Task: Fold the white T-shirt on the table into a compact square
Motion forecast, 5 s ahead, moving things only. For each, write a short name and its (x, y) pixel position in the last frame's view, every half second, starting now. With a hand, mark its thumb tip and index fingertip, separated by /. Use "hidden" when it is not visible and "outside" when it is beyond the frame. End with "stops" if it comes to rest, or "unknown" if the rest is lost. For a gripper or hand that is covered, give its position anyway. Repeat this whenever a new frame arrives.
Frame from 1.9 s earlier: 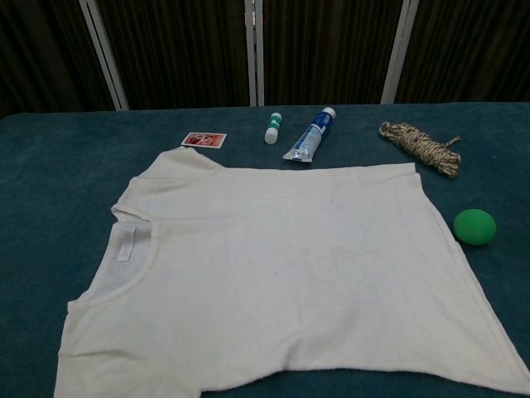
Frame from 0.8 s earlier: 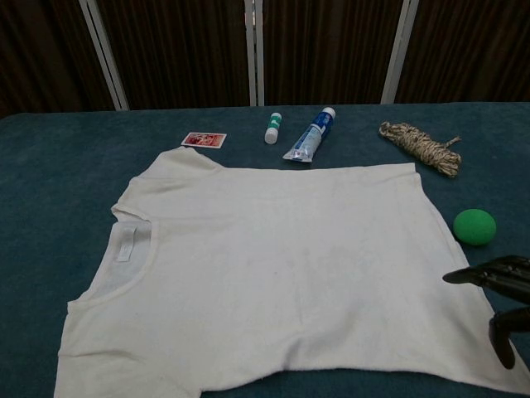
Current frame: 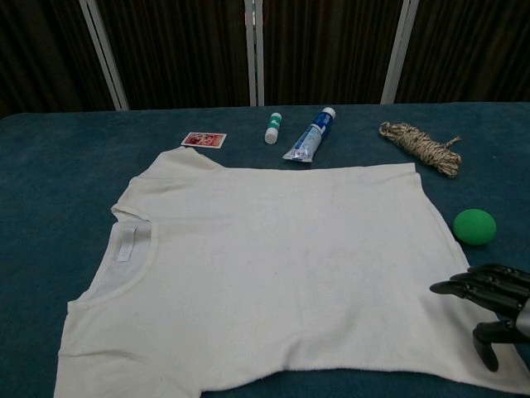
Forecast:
left robot hand: outside outside outside outside (7, 373)/(51, 340) (26, 396)/(67, 386) (37, 396)/(75, 389) (48, 396)/(80, 389) (61, 392)/(82, 386) (74, 376)/(86, 374) (74, 366)/(84, 366)
right robot hand: (526, 396)/(494, 369) (509, 382)/(487, 360) (501, 369)/(494, 363) (500, 363)/(494, 358) (502, 361)/(495, 355) (501, 361)/(494, 355) (503, 358)/(496, 353) (505, 356)/(498, 350) (507, 355)/(500, 349) stops

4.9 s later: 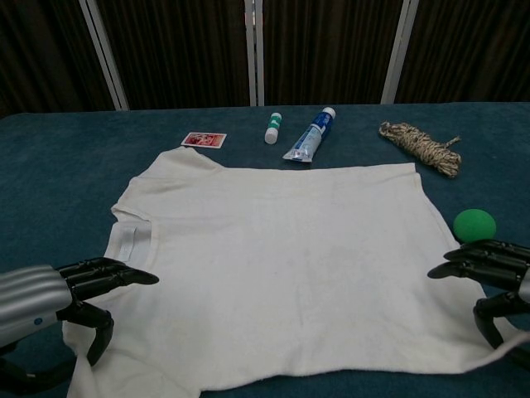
white T-shirt: (272, 276) (270, 281) (269, 297) (268, 306) (268, 303) (272, 283) (271, 263) (271, 249) (271, 243) stops
left robot hand: (80, 364)/(90, 364) (49, 372)/(59, 373) (9, 393)/(17, 393) (0, 396)/(0, 396) (13, 372)/(15, 372) (72, 256)/(83, 253) (107, 198)/(117, 194) (115, 180)/(124, 175) (122, 167)/(130, 162) (122, 168)/(129, 164) (125, 170)/(132, 165)
right robot hand: (508, 352)/(499, 347) (522, 369)/(512, 362) (528, 393)/(527, 392) (528, 396)/(528, 396) (521, 375)/(520, 374) (476, 270)/(468, 264) (434, 212)/(428, 207) (427, 193)/(421, 186) (422, 187)/(417, 181) (421, 186)/(416, 179) (424, 206)/(390, 168)

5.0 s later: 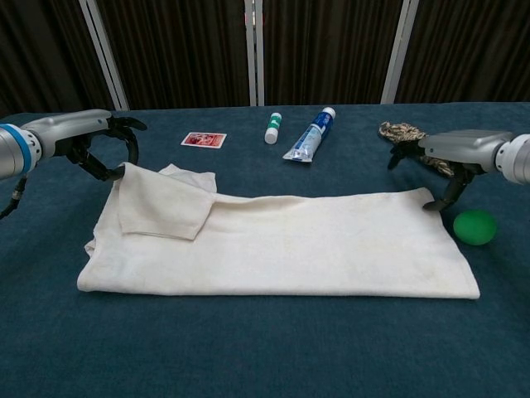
left robot hand: (125, 170)/(132, 165) (126, 178)/(132, 173) (118, 181)/(136, 158) (99, 168)/(113, 113) (127, 148)/(144, 100) (161, 162)/(177, 140) (173, 174)/(182, 164) (175, 179)/(182, 170) (176, 180)/(183, 171) (174, 179)/(177, 171) (173, 177)/(170, 170)
right robot hand: (424, 206)/(390, 168) (443, 193)/(399, 130) (472, 193)/(420, 118) (503, 194)/(448, 102) outside outside outside outside outside outside outside

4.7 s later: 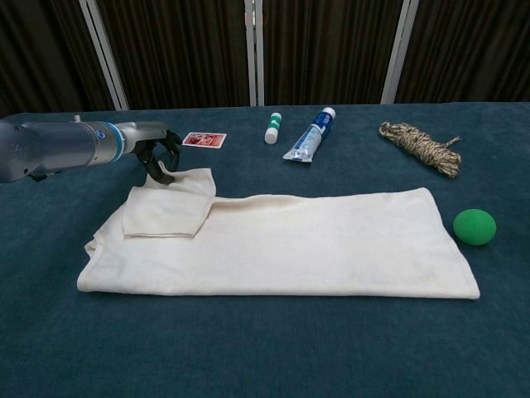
left robot hand: (173, 179)/(172, 171) (173, 176)/(169, 169) (168, 169)/(160, 163) (157, 179)/(145, 174) (145, 206)/(131, 201) (138, 227)/(140, 211) (118, 216)/(139, 176) (94, 181)/(129, 114) outside outside outside
right robot hand: outside outside outside outside outside outside outside outside outside (524, 246)/(450, 183) (502, 263)/(433, 222)

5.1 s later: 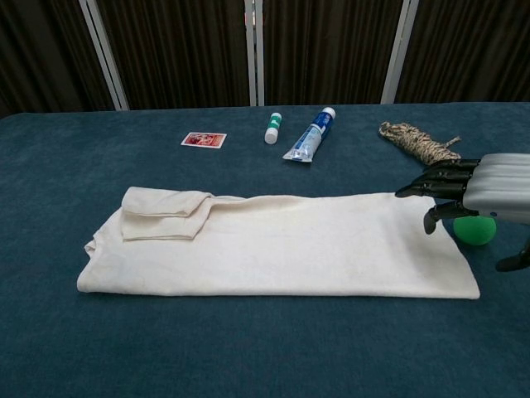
white T-shirt: (275, 245) (275, 245) (275, 245) (275, 245) (273, 245) (272, 245) (274, 243) (284, 244) (312, 242) (342, 243) (353, 243)
right robot hand: (497, 267)/(429, 232) (485, 255)/(422, 228) (471, 258)/(404, 229) (458, 257)/(391, 226) (448, 245)/(389, 222) (443, 241)/(403, 226) (449, 236)/(419, 222) (477, 225)/(446, 213) (513, 212)/(480, 202) (526, 201)/(512, 193) (523, 189)/(513, 184)

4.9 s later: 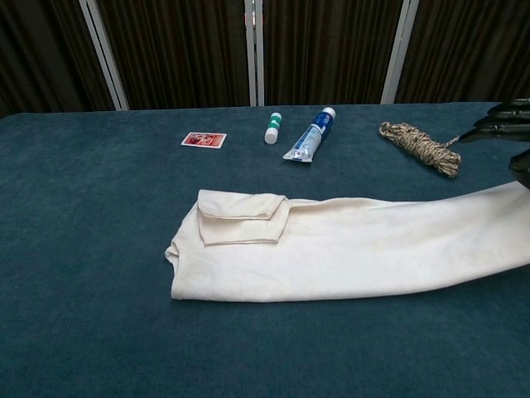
white T-shirt: (358, 244) (333, 240) (303, 240) (291, 240) (282, 238) (272, 243) (270, 245) stops
right robot hand: (528, 193)/(528, 187) (495, 171)/(447, 172) (390, 166)/(346, 151) (320, 173)/(283, 152) (259, 178)/(236, 165) (229, 201)/(210, 187) (214, 220)/(197, 207) (206, 238)/(177, 218) (223, 230)/(149, 178) (256, 224)/(172, 158) (287, 244)/(209, 182)

